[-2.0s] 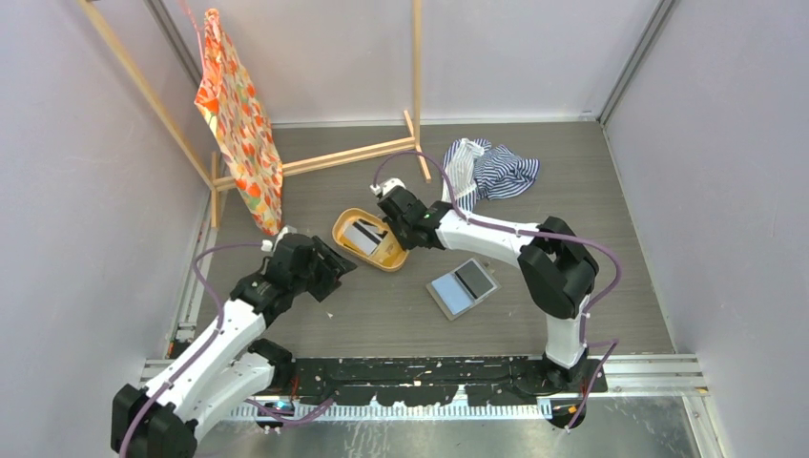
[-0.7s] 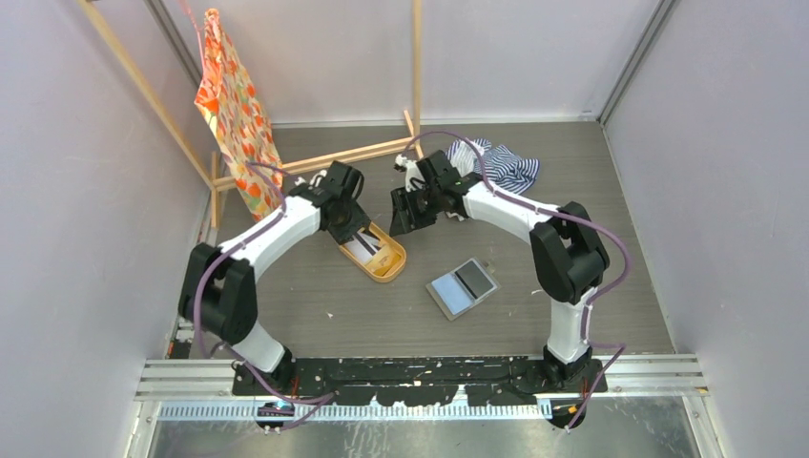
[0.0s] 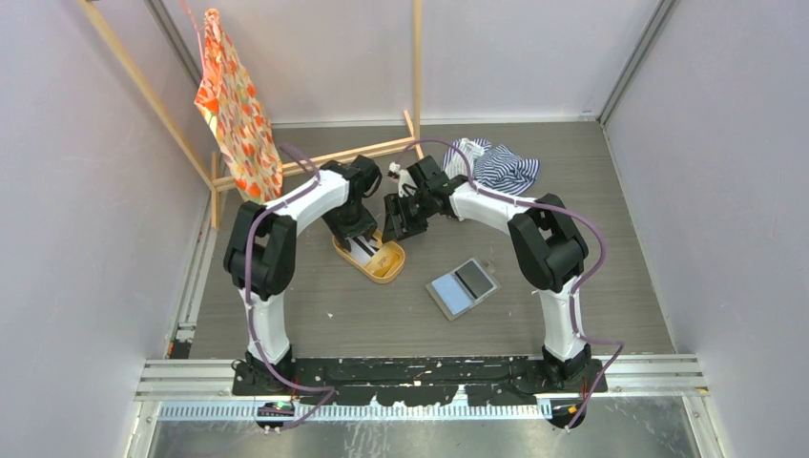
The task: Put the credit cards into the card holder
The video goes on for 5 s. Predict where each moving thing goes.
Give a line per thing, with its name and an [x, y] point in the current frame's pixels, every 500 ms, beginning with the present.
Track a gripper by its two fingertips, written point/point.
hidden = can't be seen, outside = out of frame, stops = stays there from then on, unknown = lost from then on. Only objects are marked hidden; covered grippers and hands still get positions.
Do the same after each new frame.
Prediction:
robot's left gripper: [350, 250]/[366, 241] [348, 256]/[366, 248] [348, 256]/[368, 245] [347, 255]/[368, 245] [348, 256]/[368, 246] [353, 258]/[372, 245] [355, 255]/[367, 246] [363, 248]/[370, 242] [368, 245]/[371, 242] [370, 238]/[371, 238] [362, 232]/[363, 231]
robot's right gripper: [384, 242]/[396, 239] [384, 245]/[397, 243] [382, 246]/[395, 244] [382, 246]/[394, 244] [382, 246]/[394, 244] [382, 246]/[394, 245] [382, 247]/[394, 245] [382, 246]/[394, 245] [383, 246]/[395, 244] [384, 241]/[398, 239] [399, 228]/[410, 220]

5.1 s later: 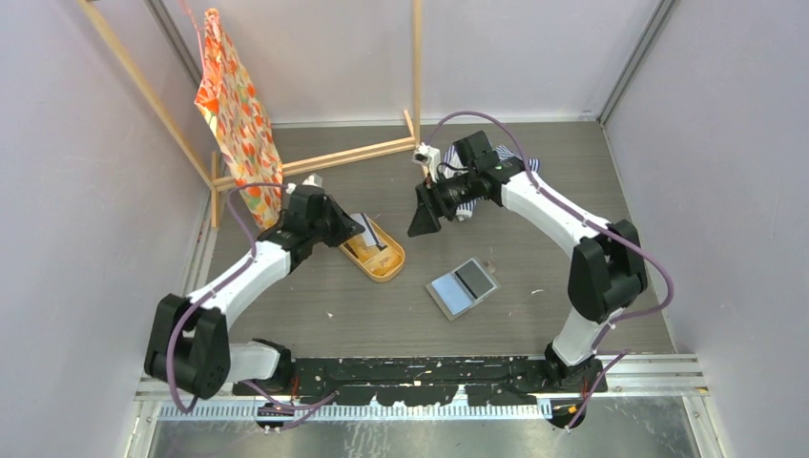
silver card with black stripe: [365, 230] [390, 235] [422, 240] [427, 244] [440, 254] [460, 263] [470, 270] [469, 276] stops
robot's left gripper: [361, 229]/[362, 229] [390, 235]/[390, 236] [416, 240]/[416, 241] [418, 237]/[418, 238] [389, 239]/[408, 250] [405, 276]/[421, 278] [441, 284]/[447, 284] [442, 290]/[445, 290] stops
robot's right gripper: [409, 234]/[418, 221] [439, 258]/[441, 237] [430, 230]/[434, 222] [430, 221]/[430, 221] [445, 233]/[445, 233] [471, 260]/[471, 260] [470, 255]/[470, 255] [468, 260]/[468, 260] stops

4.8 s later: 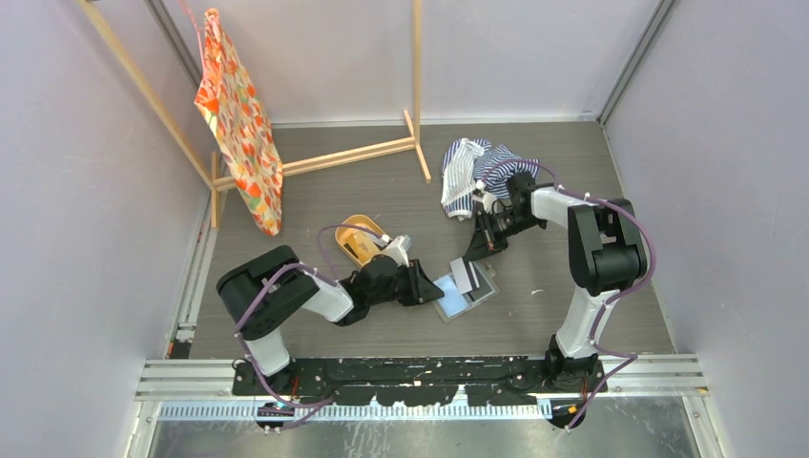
silver card with black stripe: [465, 275] [463, 282] [461, 288] [459, 290] [455, 292] [454, 292] stops
robot's left gripper: [438, 293]/[443, 292] [434, 292]/[441, 291] [430, 296]/[436, 295] [428, 298]/[434, 297] [427, 299]/[433, 298] stops
robot's right gripper: [466, 260]/[466, 260] [463, 269]/[463, 269] [461, 274]/[461, 274] [457, 277]/[457, 277] [447, 279]/[450, 278] [445, 279]/[453, 274] [453, 277]/[460, 270] [453, 289]/[459, 284] [448, 293]/[454, 288] [455, 296]/[459, 289] [474, 305]/[471, 278]

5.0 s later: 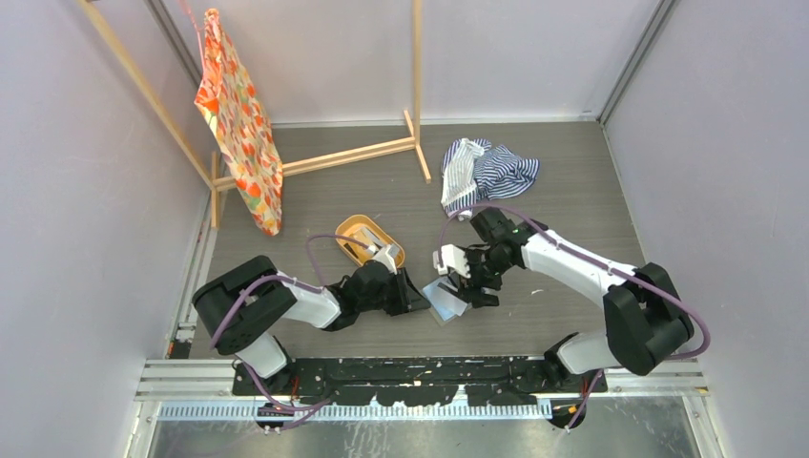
robot's right gripper: [474, 306]/[469, 277] [466, 305]/[459, 274] [462, 308]/[456, 277] [459, 309]/[455, 278] [456, 307]/[456, 277] [449, 303]/[451, 273] [469, 296]/[470, 268] [465, 304]/[462, 273] [458, 305]/[456, 275] [452, 303]/[454, 275] [459, 287]/[464, 268]

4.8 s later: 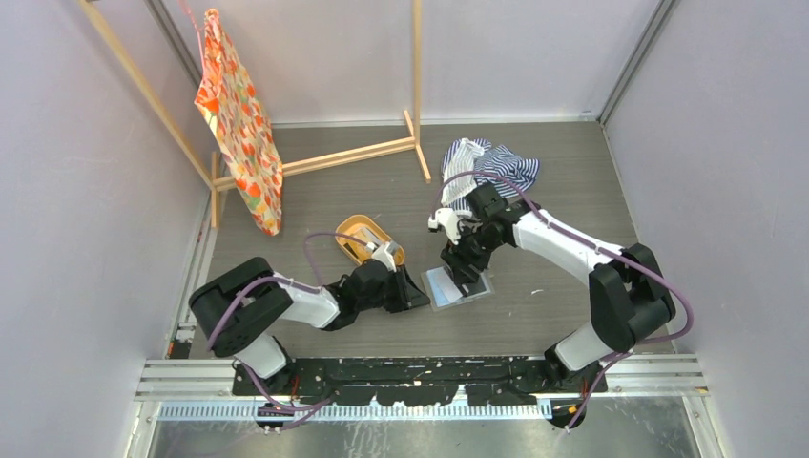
robot's left gripper: [425, 300]/[429, 299] [436, 286]/[439, 285] [440, 289]/[443, 288] [439, 288]/[440, 287] [439, 288]/[440, 287] [439, 288]/[439, 287] [438, 287]/[441, 286] [431, 290]/[436, 288] [421, 296]/[427, 293] [425, 296]/[428, 295] [428, 296]/[430, 296]

